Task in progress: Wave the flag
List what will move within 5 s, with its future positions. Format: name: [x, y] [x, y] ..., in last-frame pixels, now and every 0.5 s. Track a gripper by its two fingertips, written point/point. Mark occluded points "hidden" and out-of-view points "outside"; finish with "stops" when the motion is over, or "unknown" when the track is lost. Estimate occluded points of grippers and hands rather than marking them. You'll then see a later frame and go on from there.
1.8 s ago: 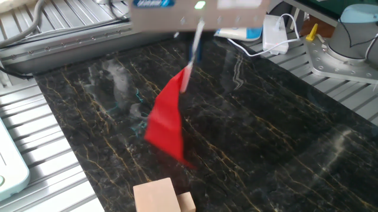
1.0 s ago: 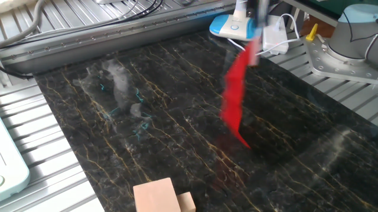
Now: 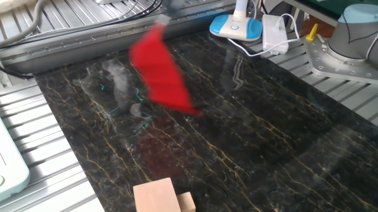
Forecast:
red flag on white stick: [160, 71] [139, 76] [192, 84] [218, 86] [212, 80] [163, 77] [151, 84] [174, 91] [211, 94] [198, 79] [139, 59]
robot gripper: [169, 14]/[177, 15] [163, 14]/[170, 15] [211, 23]/[219, 24] [229, 27]/[237, 27] [210, 25]/[217, 26] [164, 25]/[171, 27] [165, 29]/[173, 30] [193, 33]/[200, 33] [219, 35]/[226, 35] [185, 31]/[193, 32] [141, 9]/[148, 11]

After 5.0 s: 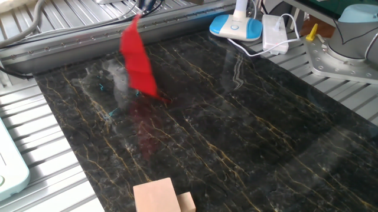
red flag on white stick: [139, 59] [135, 70] [157, 83] [175, 93] [175, 101] [173, 106] [166, 113] [162, 125] [165, 131] [169, 139] [172, 147]
robot gripper: [141, 9]/[148, 11] [153, 17]/[160, 18] [174, 30]/[182, 31] [191, 42]/[198, 42] [196, 53]/[203, 53] [194, 58]/[201, 58] [187, 68]/[194, 69] [182, 78]/[190, 79] [175, 85]/[196, 86] [165, 94]/[205, 94] [155, 102]/[213, 103]

